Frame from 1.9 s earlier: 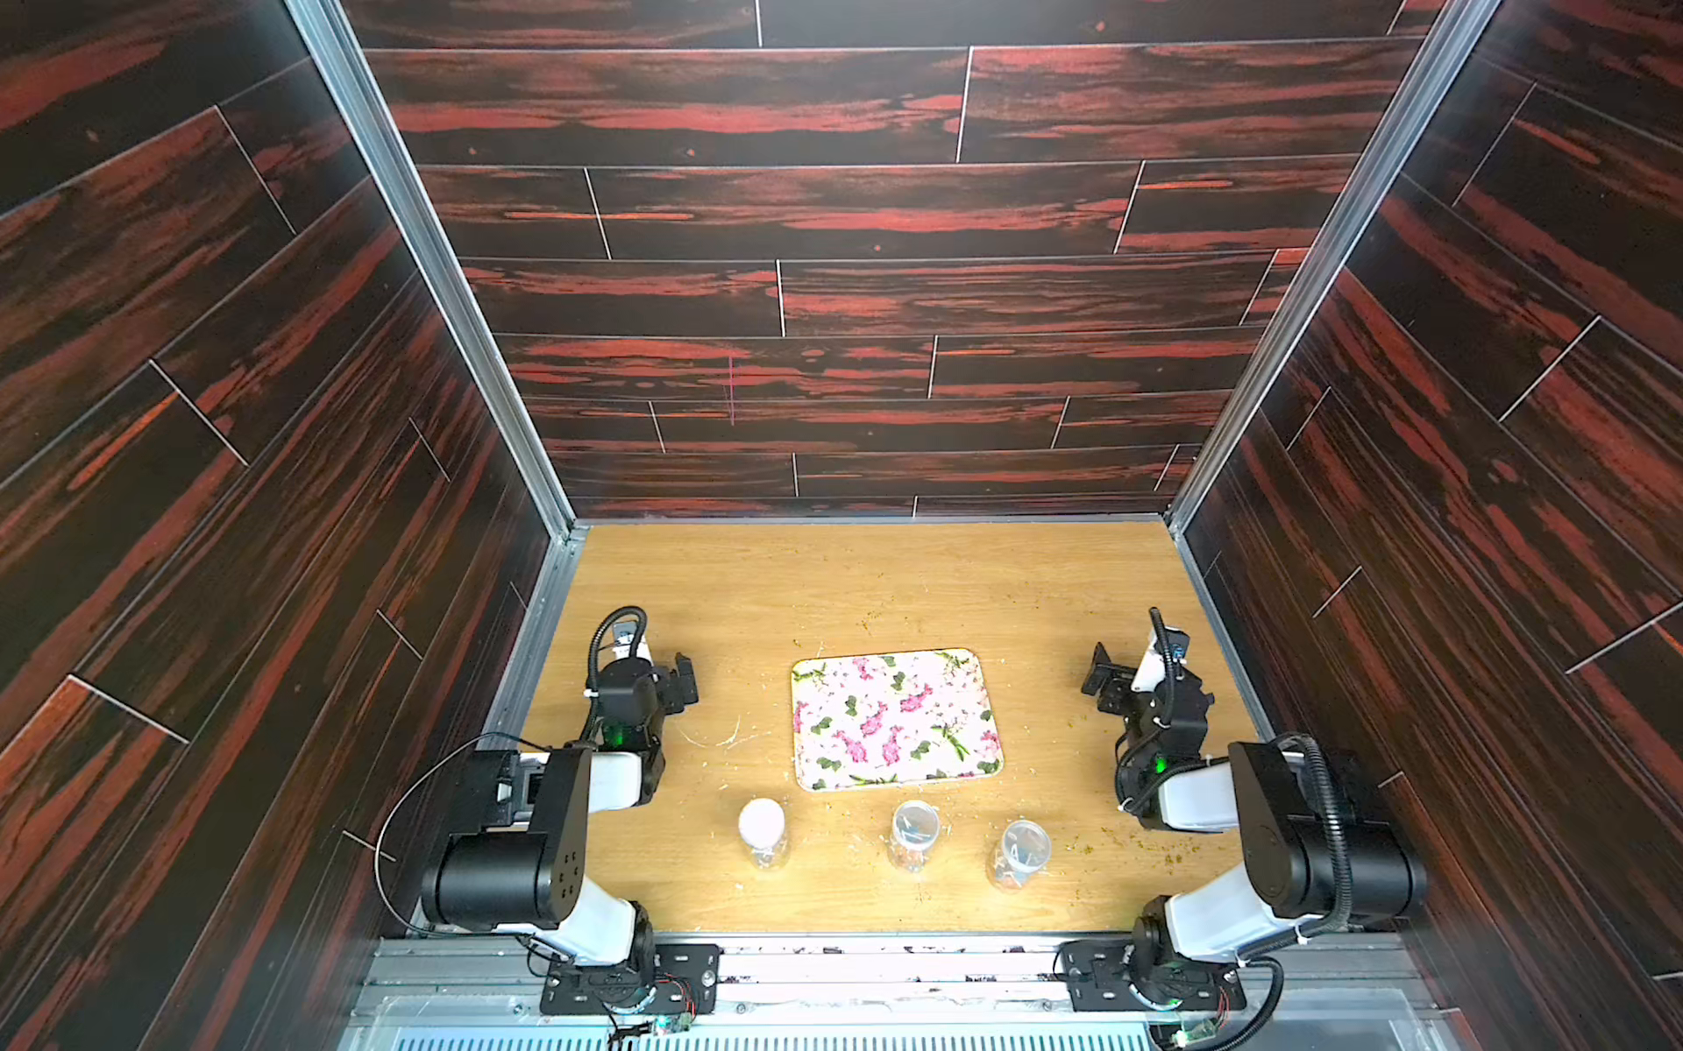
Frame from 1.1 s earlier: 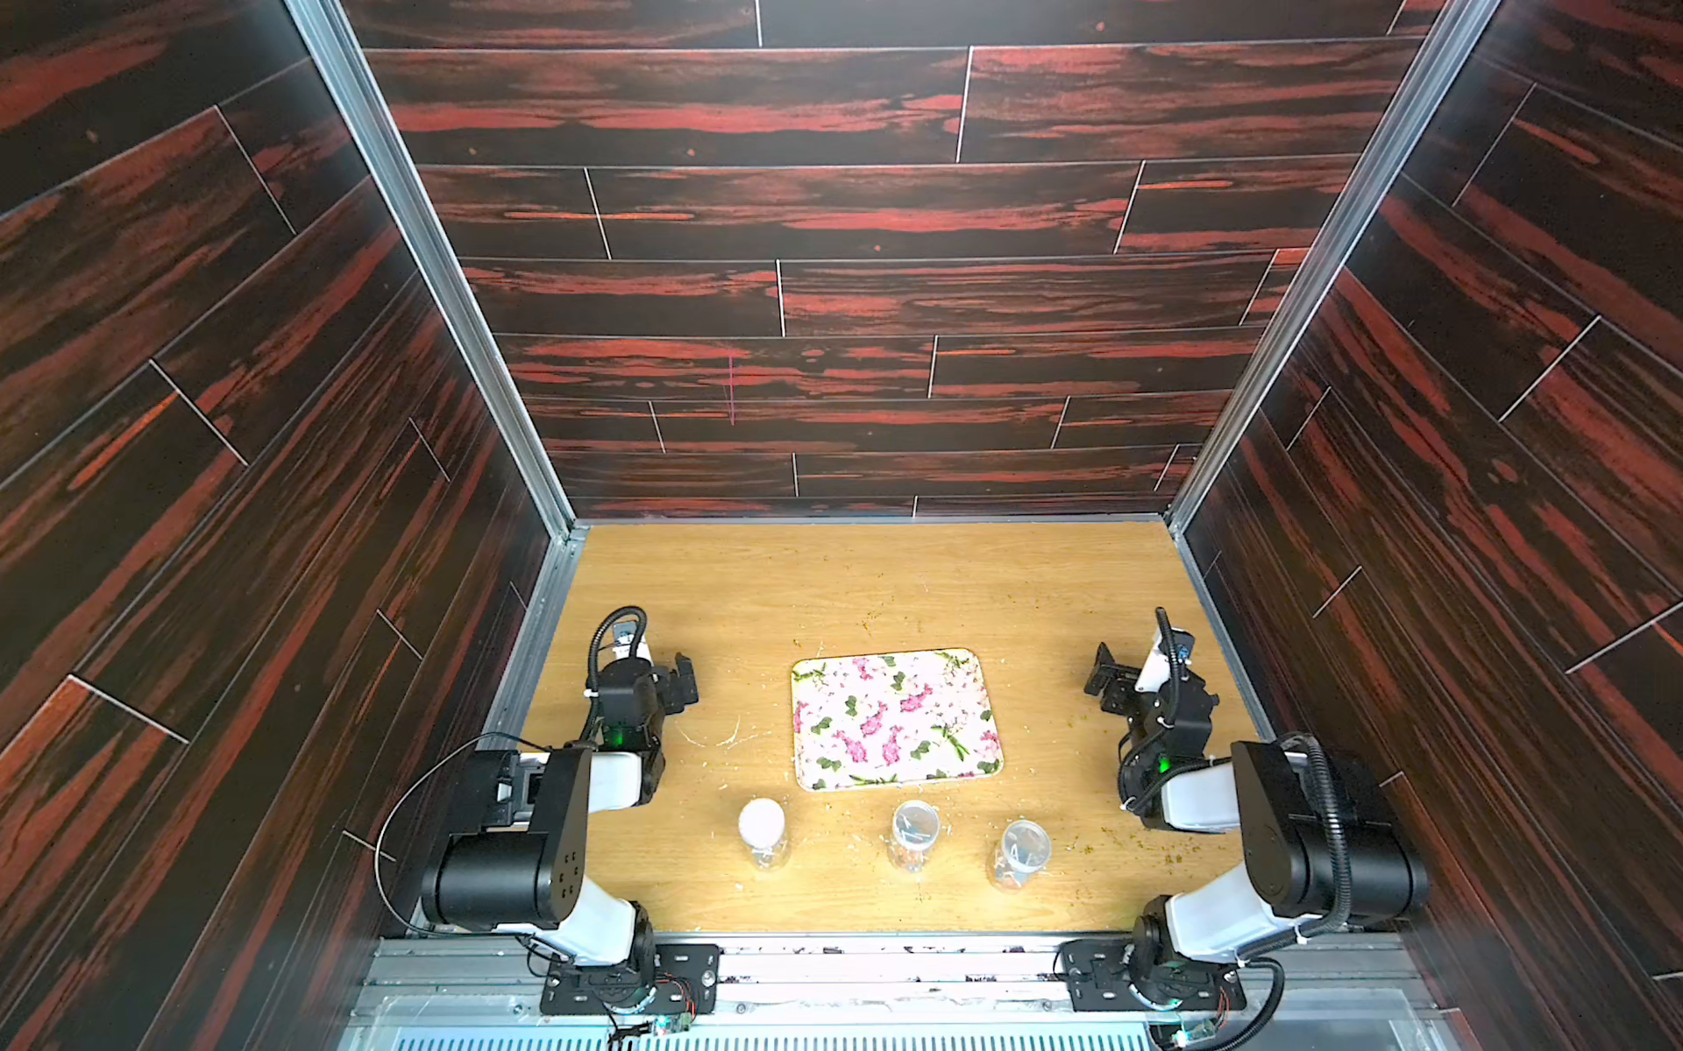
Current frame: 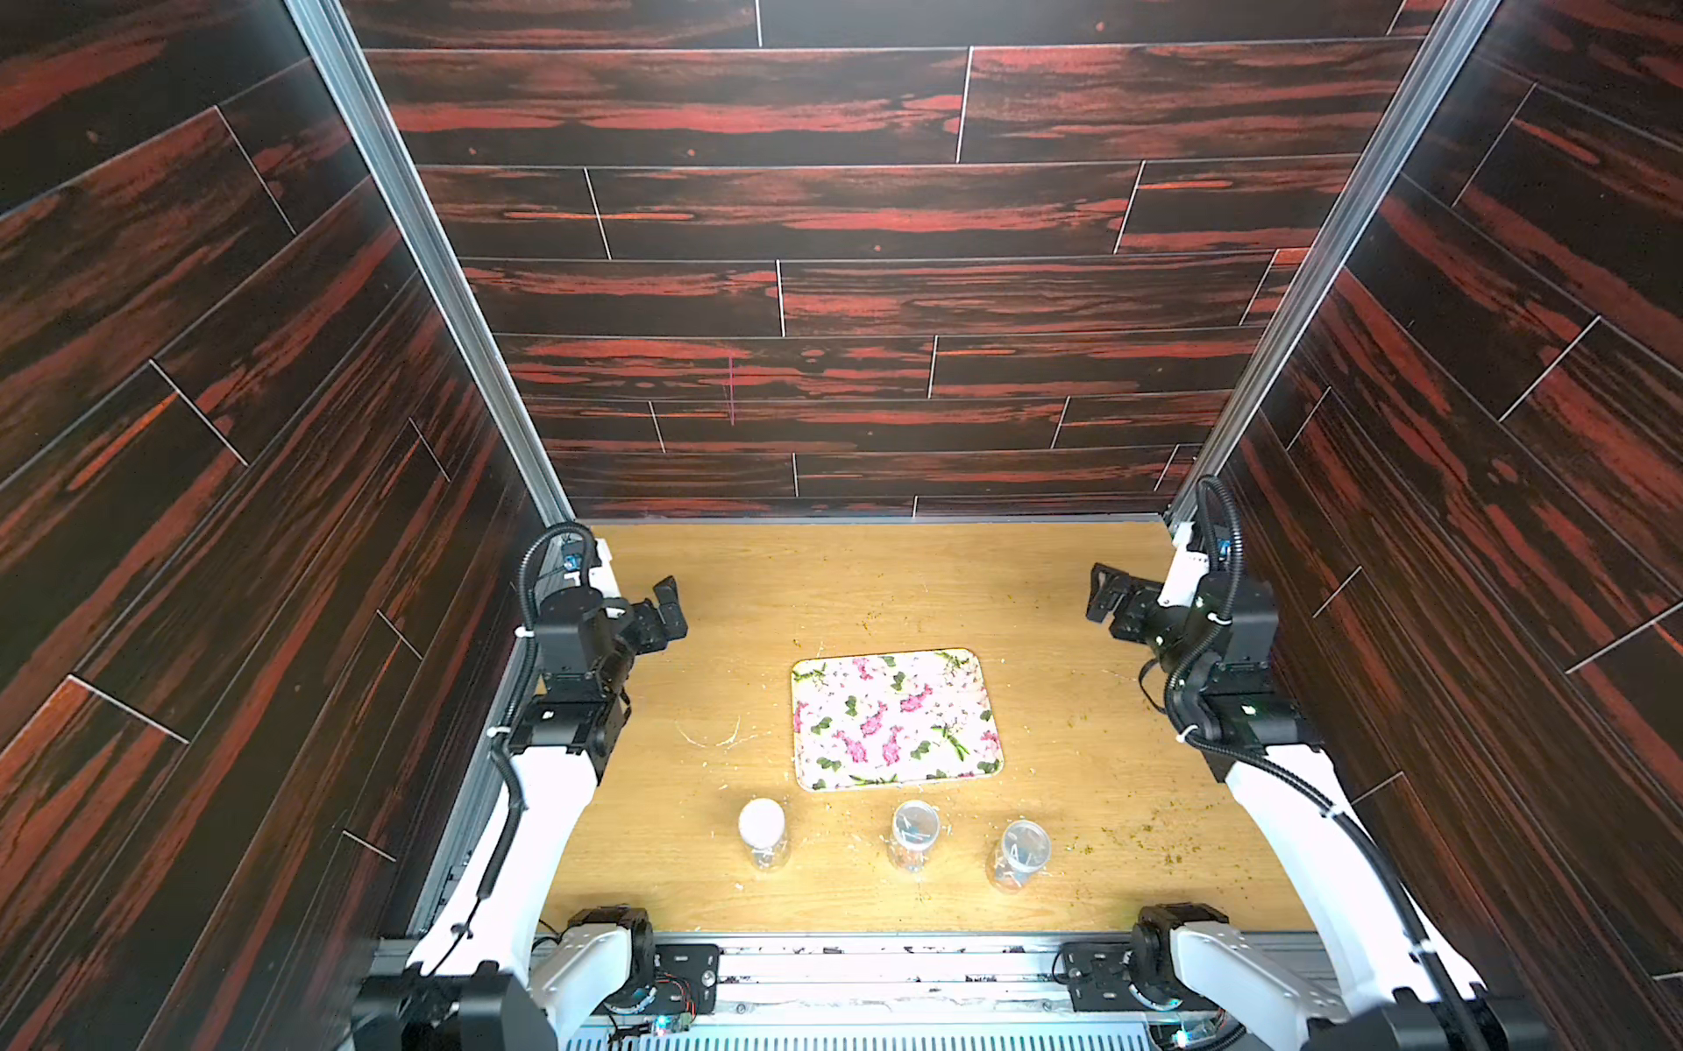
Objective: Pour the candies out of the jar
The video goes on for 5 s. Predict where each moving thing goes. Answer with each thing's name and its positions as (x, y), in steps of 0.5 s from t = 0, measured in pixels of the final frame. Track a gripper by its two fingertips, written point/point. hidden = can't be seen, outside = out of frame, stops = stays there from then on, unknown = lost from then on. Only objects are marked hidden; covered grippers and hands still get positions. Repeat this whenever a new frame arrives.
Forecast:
clear candy jar: (1018, 854) (1018, 854) (1018, 854) (1018, 854) (1018, 854) (1012, 804) (1005, 742) (964, 680) (935, 665) (927, 667) (921, 667)
clear jar lid: (1026, 843) (1026, 843) (1026, 843) (1026, 843) (1026, 843) (1023, 795) (1019, 734) (984, 670) (960, 653) stops
robot's left gripper: (602, 597)/(672, 583) (636, 615)/(701, 604) (653, 637)/(715, 626) (656, 650)/(718, 638) (660, 651)/(721, 640) (665, 652)/(725, 641) (734, 616)/(781, 622) (906, 620)/(928, 673) (924, 645)/(927, 702) (926, 674)/(916, 718) (923, 684)/(915, 720)
robot's right gripper: (1095, 568)/(1164, 583) (1028, 697)/(1092, 712) (1004, 768)/(1068, 776) (1003, 835)/(1062, 835) (1004, 850)/(1055, 848) (1009, 850)/(1052, 847) (1012, 763)/(1054, 761) (967, 664)/(1003, 657) (949, 669)/(975, 658) (943, 673)/(961, 658) (937, 672)/(956, 658)

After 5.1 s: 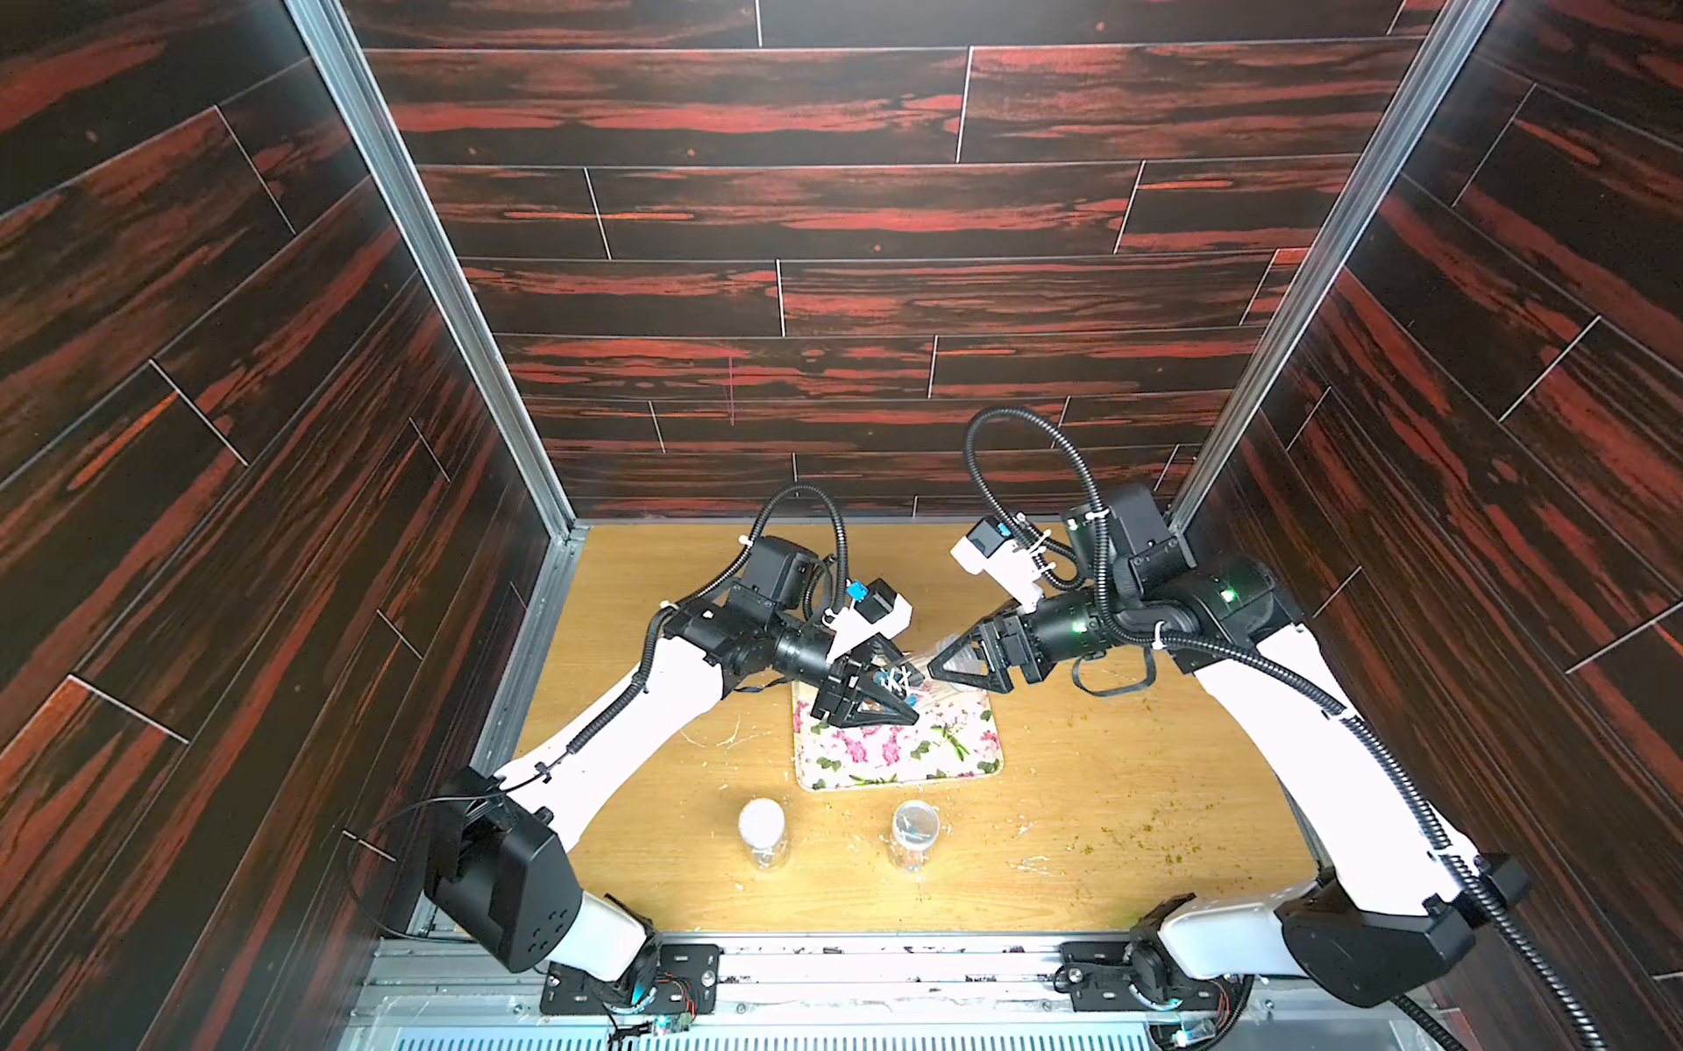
clear candy jar: (920, 667) (920, 644) (925, 627) stops
clear jar lid: (947, 654) (944, 625) (948, 605) stops
robot's left gripper: (923, 682)/(917, 719) (915, 655)/(923, 692) (921, 634)/(939, 670) stops
robot's right gripper: (932, 669)/(958, 650) (940, 645)/(981, 640) (948, 600)/(991, 610) (941, 589)/(982, 599) (939, 585)/(967, 590) (940, 596)/(966, 591) (943, 610)/(960, 588) (948, 621)/(955, 589) (945, 633)/(957, 587) (946, 597)/(979, 583) (928, 589)/(968, 591)

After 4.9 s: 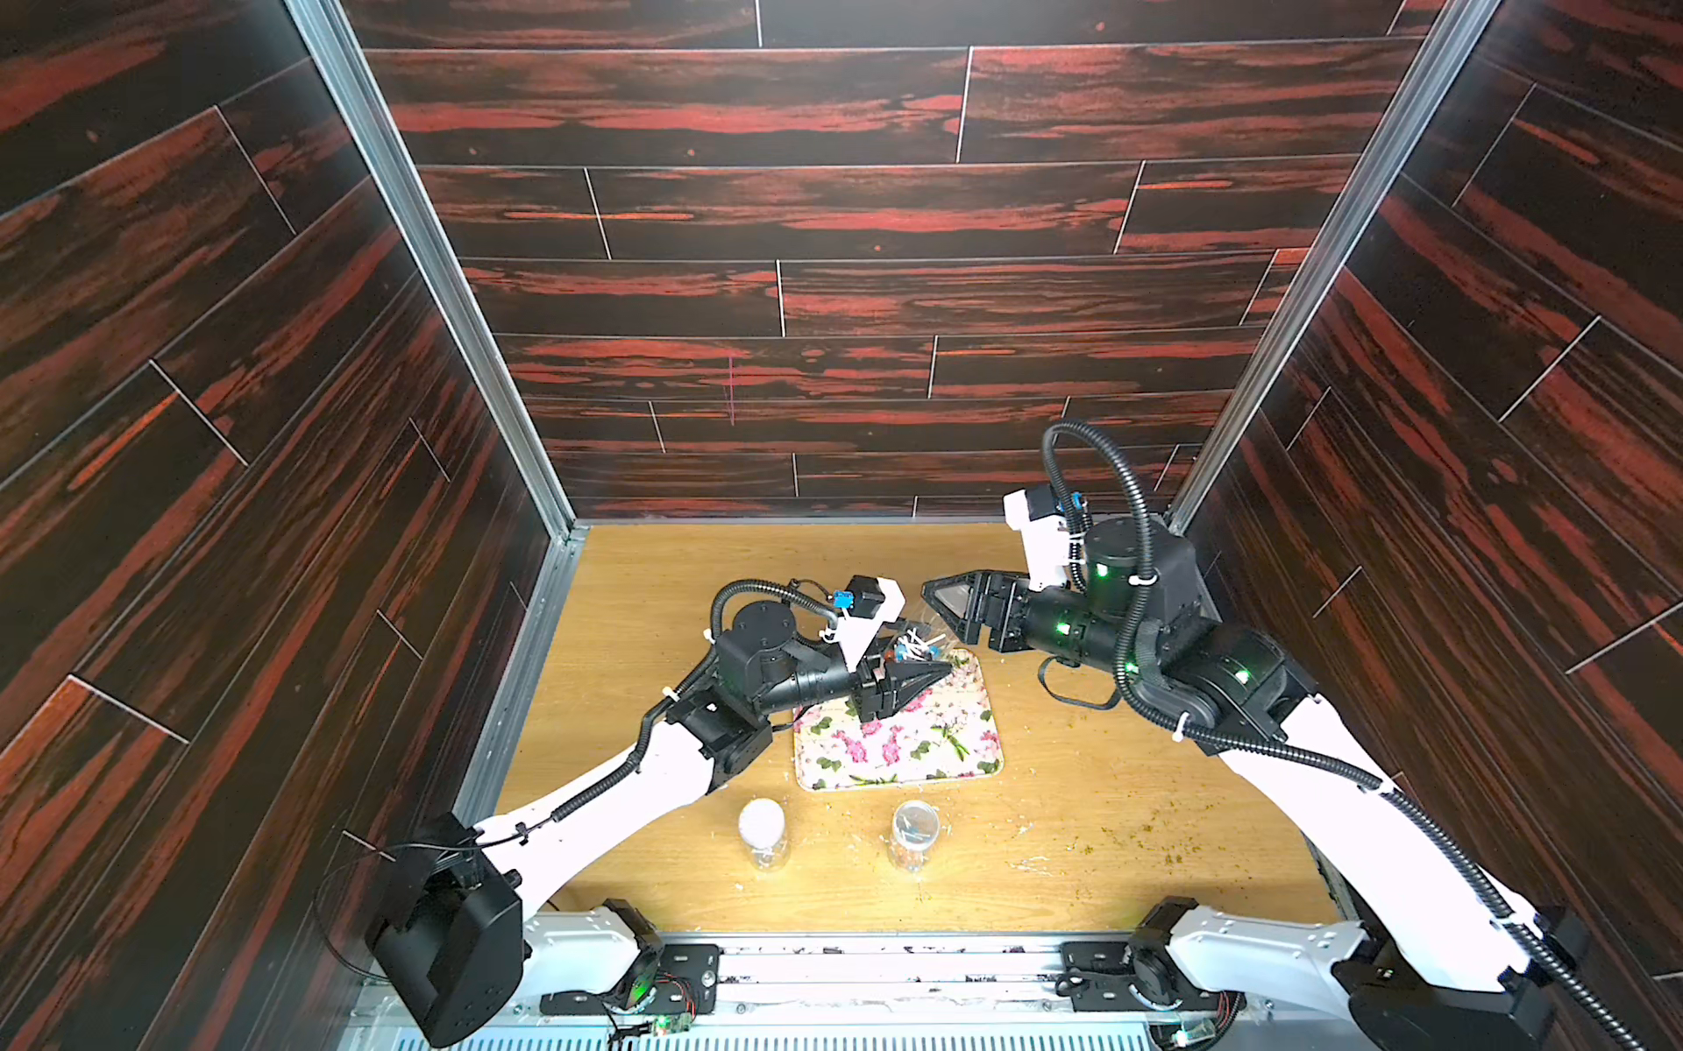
robot's right gripper: (925, 588)/(969, 590) (924, 591)/(955, 587) (922, 604)/(941, 579) (932, 616)/(938, 583) (930, 629)/(940, 573) (938, 610)/(972, 580) (922, 585)/(973, 585) (913, 592)/(960, 590) (911, 596)/(944, 589) (924, 605)/(943, 583) (938, 619)/(947, 579)

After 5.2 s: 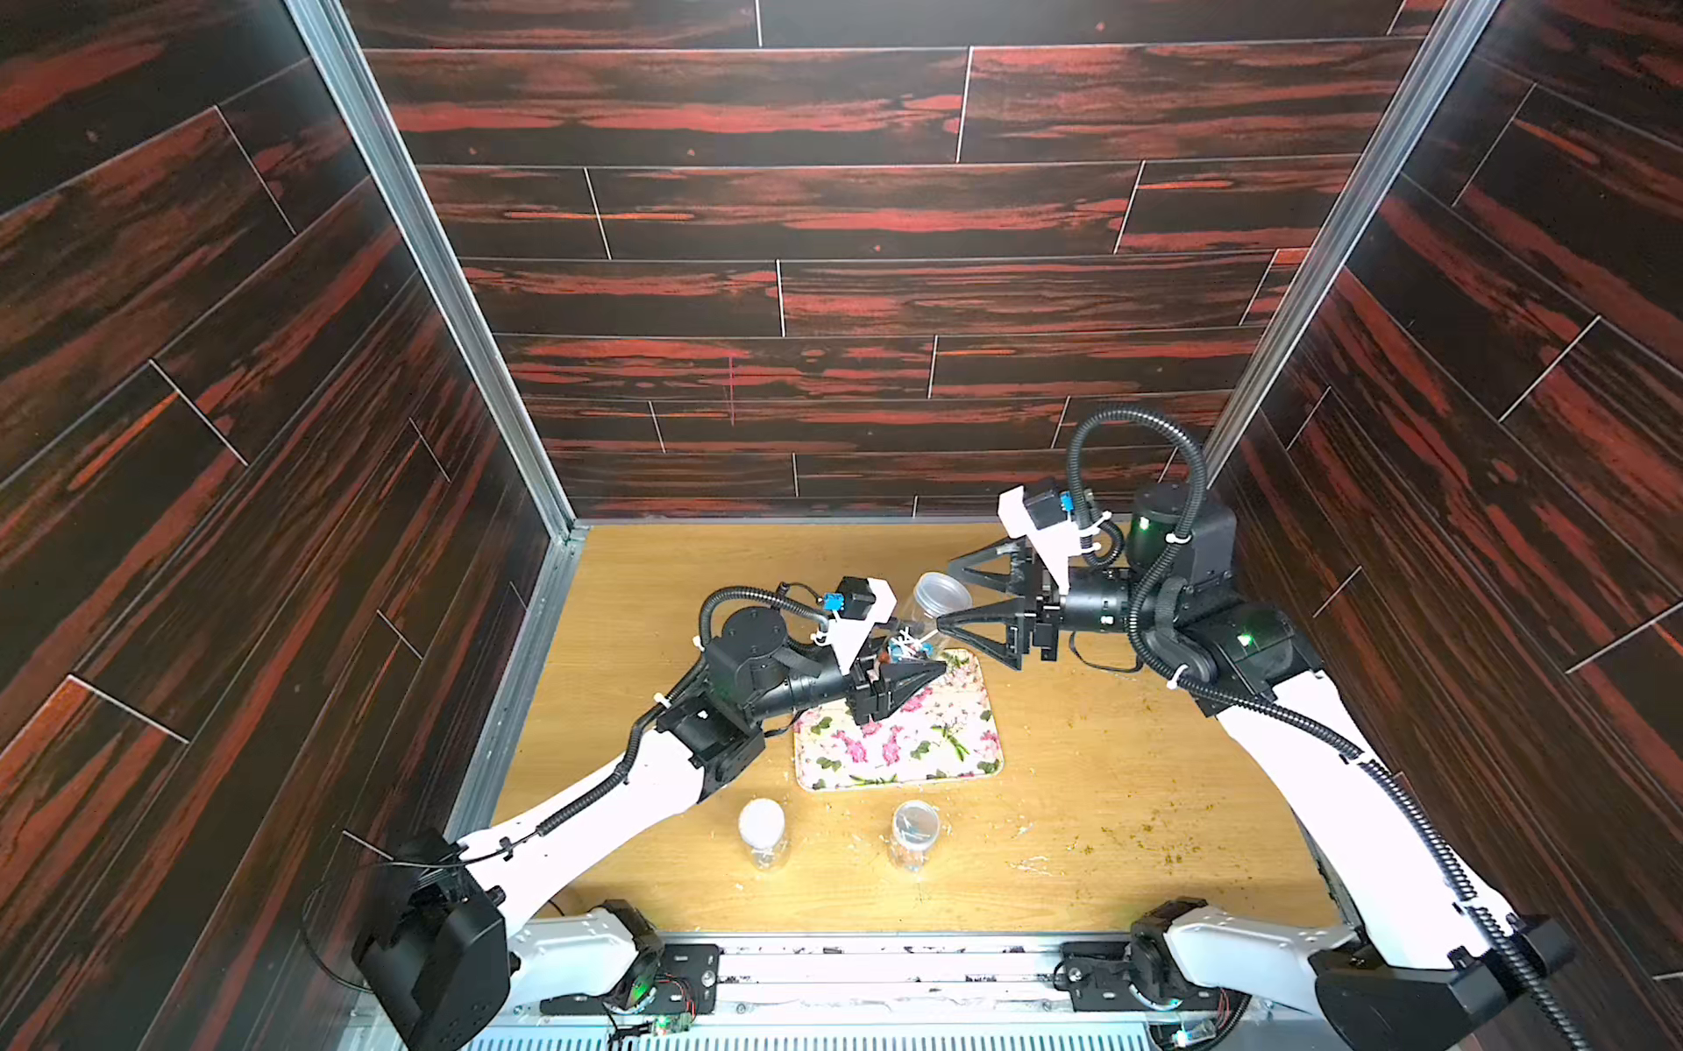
robot's right gripper: (940, 621)/(950, 569) (944, 573)/(985, 558) (921, 583)/(976, 582) (916, 593)/(956, 591) (910, 595)/(942, 584) (920, 608)/(936, 581) (928, 616)/(934, 577) (931, 609)/(949, 557) (939, 572)/(985, 559) (917, 581)/(970, 581) (900, 593)/(949, 591)

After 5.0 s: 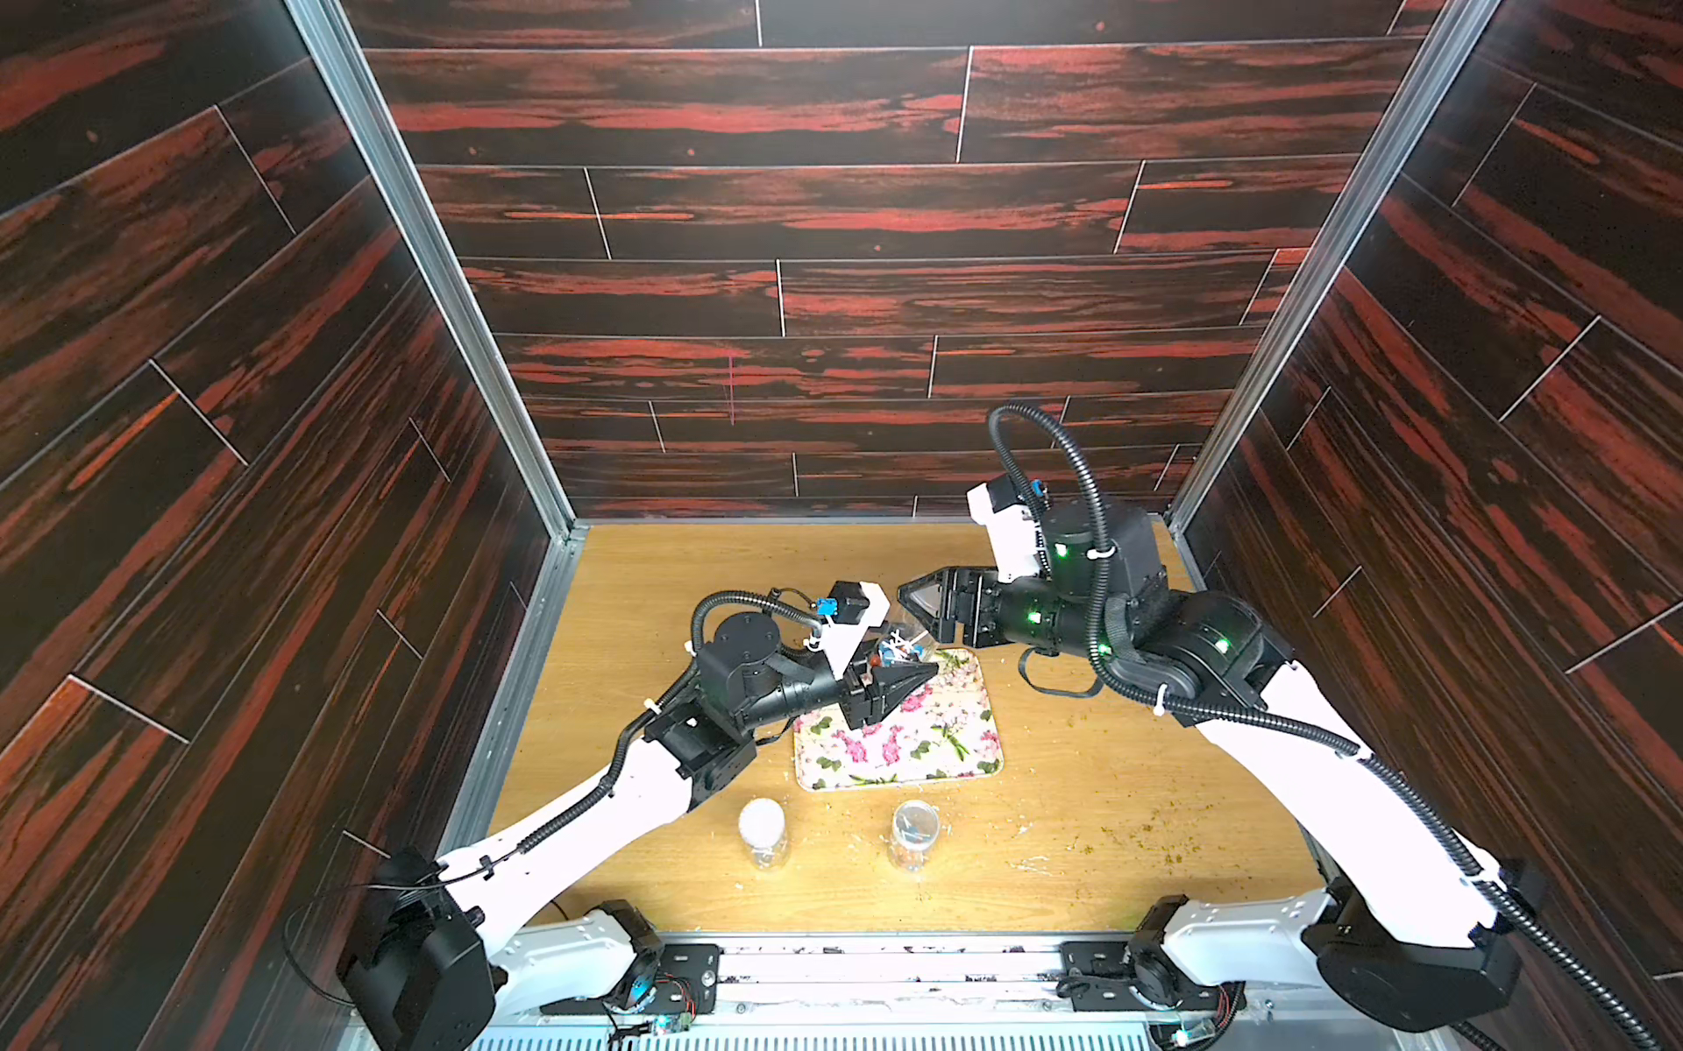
robot's right gripper: (900, 593)/(949, 591) (900, 598)/(933, 589) (907, 605)/(926, 580) (918, 610)/(924, 578) (916, 601)/(916, 569) (918, 608)/(920, 578) (913, 603)/(923, 569) (912, 598)/(922, 569) (911, 595)/(921, 567) (895, 612)/(909, 582) (895, 607)/(908, 579)

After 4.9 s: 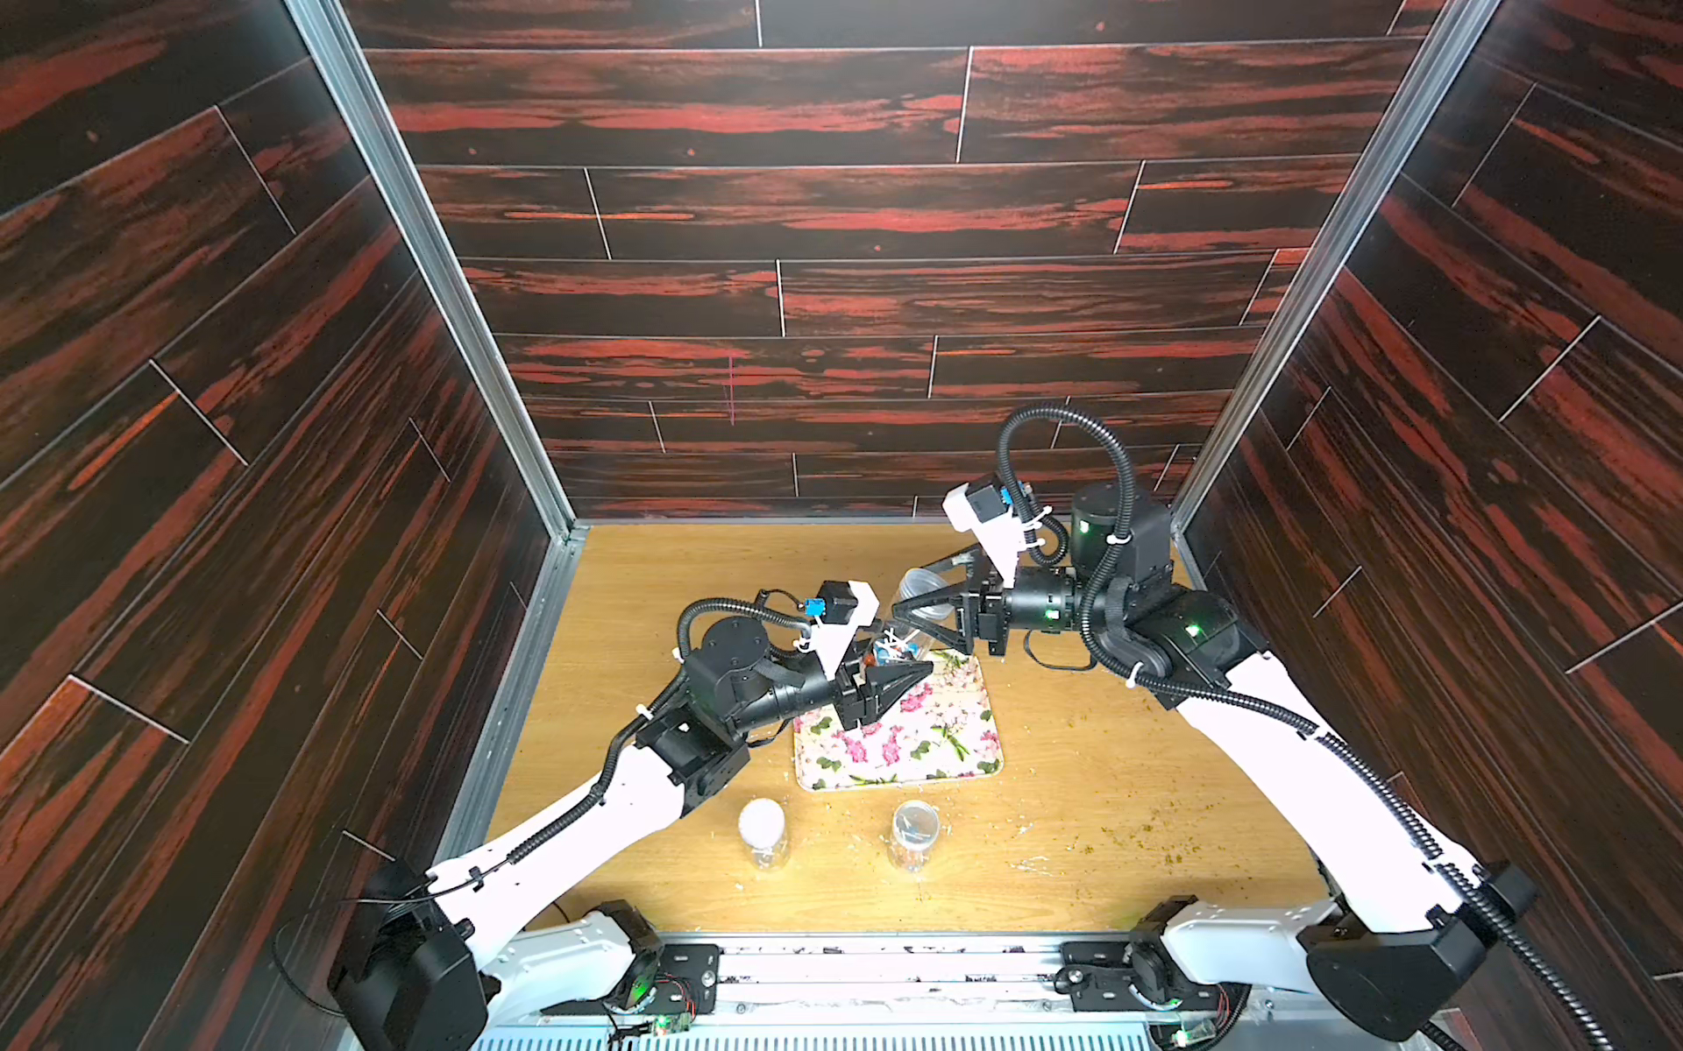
clear candy jar: (910, 617) (910, 617) (910, 617) (910, 619) (908, 625) (906, 633) (901, 648) (894, 667) (887, 685) (880, 701) (876, 704)
clear jar lid: (923, 589) (924, 588) (925, 587) (930, 611) (953, 738) hidden hidden hidden hidden hidden hidden
robot's left gripper: (910, 629)/(931, 667) (910, 621)/(932, 660) (911, 622)/(933, 662) (910, 627)/(932, 666) (909, 630)/(931, 669) (907, 632)/(929, 670) (899, 643)/(922, 679) (886, 663)/(910, 697) (876, 707)/(899, 739) (870, 722)/(891, 753) (860, 729)/(880, 760)
robot's right gripper: (895, 608)/(908, 580) (897, 603)/(908, 574) (903, 605)/(912, 575) (903, 598)/(912, 564) (903, 596)/(913, 562) (934, 569)/(959, 543) (985, 582)/(1019, 569) (1012, 614)/(1052, 606) (1021, 637)/(1062, 631) (1021, 650)/(1062, 645) (1013, 665)/(1054, 660)

